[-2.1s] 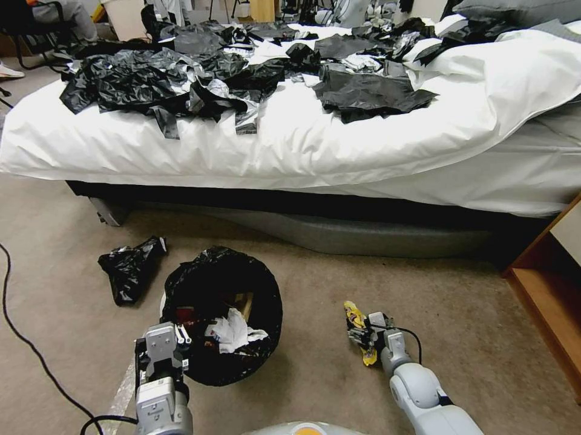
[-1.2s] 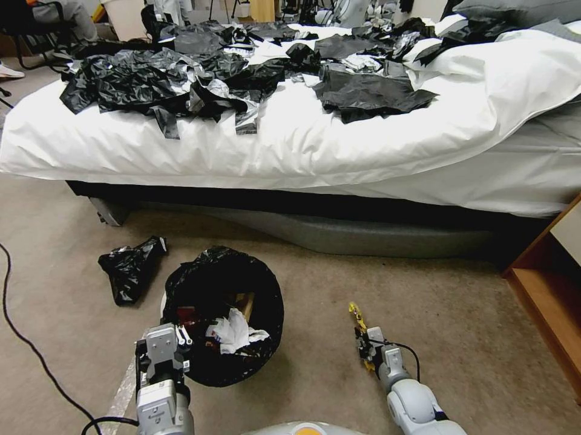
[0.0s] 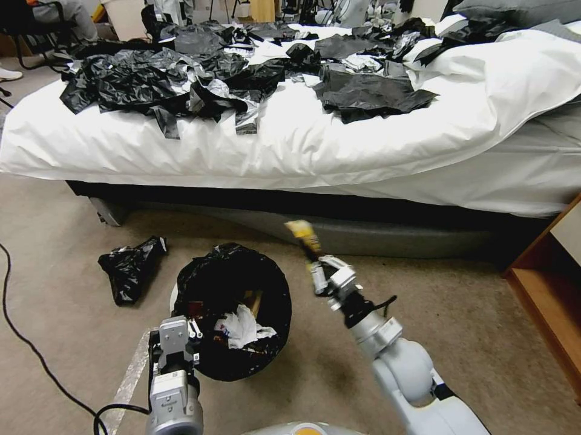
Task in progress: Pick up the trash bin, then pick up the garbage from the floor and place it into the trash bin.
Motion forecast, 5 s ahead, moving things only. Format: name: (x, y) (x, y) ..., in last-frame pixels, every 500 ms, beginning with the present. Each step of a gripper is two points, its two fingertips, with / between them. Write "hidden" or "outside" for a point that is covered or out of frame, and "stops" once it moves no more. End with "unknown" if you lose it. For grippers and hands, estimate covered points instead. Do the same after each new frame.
trash bin with black liner: (231, 312) (238, 311) (246, 314) (242, 313) (240, 311) stops
yellow snack wrapper: (310, 248) (240, 284) (247, 288) (249, 288) (246, 286) (241, 290) (240, 287) stops
small white plastic bottle: hidden hidden hidden hidden hidden hidden hidden hidden hidden (311, 307) (325, 309)
robot's left gripper: (180, 301)/(180, 301) (187, 299)/(188, 299) (196, 301)/(196, 301) (192, 300)/(193, 300) (190, 299)/(191, 299) (186, 304)/(187, 304) (185, 301)/(186, 301) stops
robot's right gripper: (293, 243)/(293, 243) (235, 281)/(235, 282) (244, 279)/(239, 285) (259, 274)/(237, 296) (269, 256)/(233, 292) (360, 219)/(309, 238) (387, 247)/(337, 255) (381, 246)/(333, 254) (376, 251)/(329, 259) (372, 252)/(325, 262) (371, 254)/(323, 264)

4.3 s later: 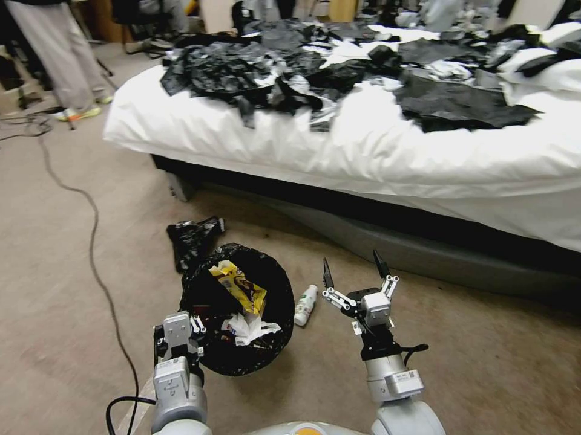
small white plastic bottle: (305, 306) (319, 308) (333, 311) (341, 312) (341, 312) (341, 312) (344, 307) (341, 303) (344, 287) (320, 260) (264, 283)
robot's right gripper: (373, 252)/(325, 261) (371, 253)/(323, 263) (375, 254)/(329, 260) (363, 291)/(328, 294) (358, 298)/(327, 298) (354, 302)/(326, 300) (350, 309)/(326, 308) (344, 308)/(332, 307) (347, 301)/(341, 301) (316, 231)/(309, 233) (254, 275)/(248, 280)

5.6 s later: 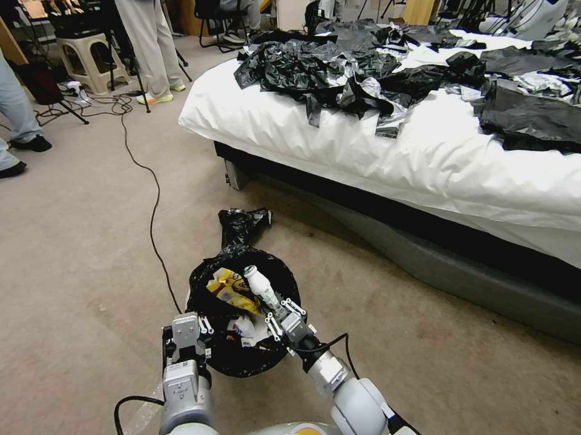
trash bin with black liner: (244, 313) (244, 312) (241, 311) (238, 310) (237, 307) (237, 303) (237, 301) (236, 298) (235, 296) (237, 299) (239, 302)
yellow snack wrapper: (235, 292) (233, 297) (231, 304) (230, 312) (229, 309) (227, 307) (227, 305) (226, 304) (225, 302) (227, 304) (230, 306)
small white plastic bottle: (263, 289) (261, 299) (252, 295) (243, 291) (243, 287) (243, 284) (242, 281) (242, 279) (241, 277) (243, 280) (245, 284)
robot's left gripper: (192, 302)/(193, 302) (192, 300)/(193, 300) (191, 299)/(191, 299) (189, 299)/(189, 299) (188, 296)/(188, 296) (185, 293)/(185, 293) (182, 290)/(183, 290) (181, 288)/(182, 288) (182, 288)/(182, 288) (184, 290)/(185, 290) (187, 293)/(188, 293)
robot's right gripper: (264, 291)/(257, 297) (272, 283)/(247, 306) (270, 268)/(233, 303) (315, 237)/(268, 264) (368, 238)/(320, 253) (367, 239)/(319, 254) (363, 241)/(316, 255) (359, 242)/(313, 257) stops

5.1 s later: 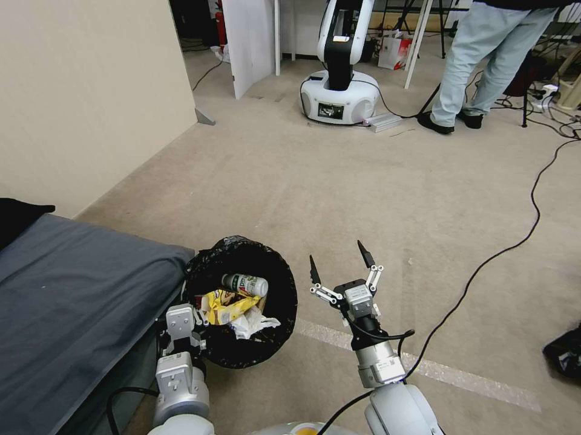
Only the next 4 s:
trash bin with black liner: (240, 303) (252, 315) (283, 330) (293, 328) stops
yellow snack wrapper: (231, 306) (241, 315) (270, 329) (282, 329) (284, 318) stops
small white plastic bottle: (245, 285) (255, 297) (284, 316) (294, 320) (299, 324) (301, 326) stops
robot's left gripper: (188, 292)/(188, 292) (203, 307)/(204, 307) (240, 322)/(240, 322) (250, 321)/(250, 321) (244, 312)/(260, 306) (231, 302)/(265, 290) (214, 280)/(255, 271) (207, 254)/(257, 257) (205, 262)/(255, 265)
robot's right gripper: (358, 243)/(311, 258) (358, 244)/(312, 259) (356, 245)/(310, 260) (351, 251)/(305, 267) (348, 255)/(303, 273) (345, 257)/(300, 275) (351, 253)/(305, 269) (385, 247)/(334, 256) (391, 248)/(340, 255)

